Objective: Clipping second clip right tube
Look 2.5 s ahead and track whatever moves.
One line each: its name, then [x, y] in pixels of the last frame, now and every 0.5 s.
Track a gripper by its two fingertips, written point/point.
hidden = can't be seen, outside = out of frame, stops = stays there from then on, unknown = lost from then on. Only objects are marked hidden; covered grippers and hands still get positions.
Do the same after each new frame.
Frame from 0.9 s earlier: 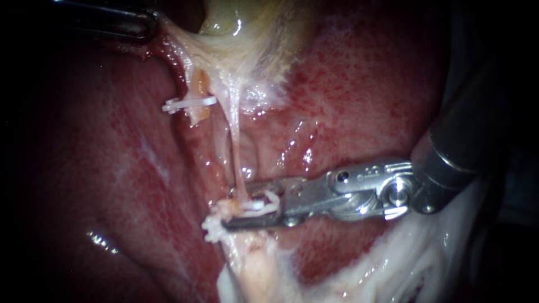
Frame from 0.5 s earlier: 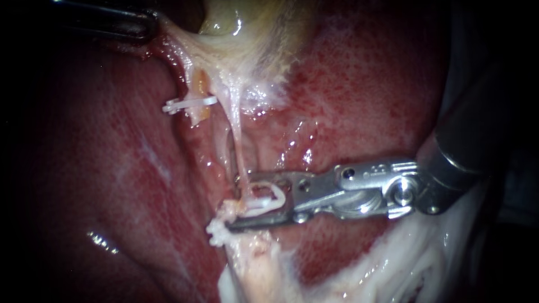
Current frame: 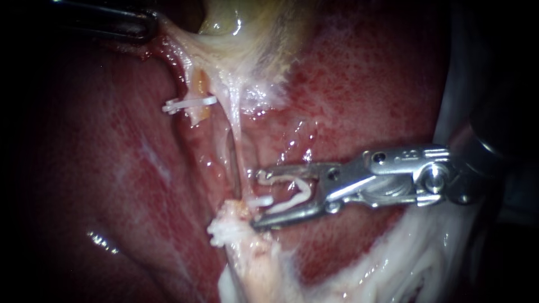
white surgical clip: [286, 194] [277, 190] [260, 192] [243, 200] [242, 206] [248, 210]
right gripper: [257, 175]/[252, 225] [252, 173]/[244, 218] [235, 175]/[226, 218] [213, 186]/[210, 228] [208, 195]/[211, 235] [213, 201]/[220, 239]

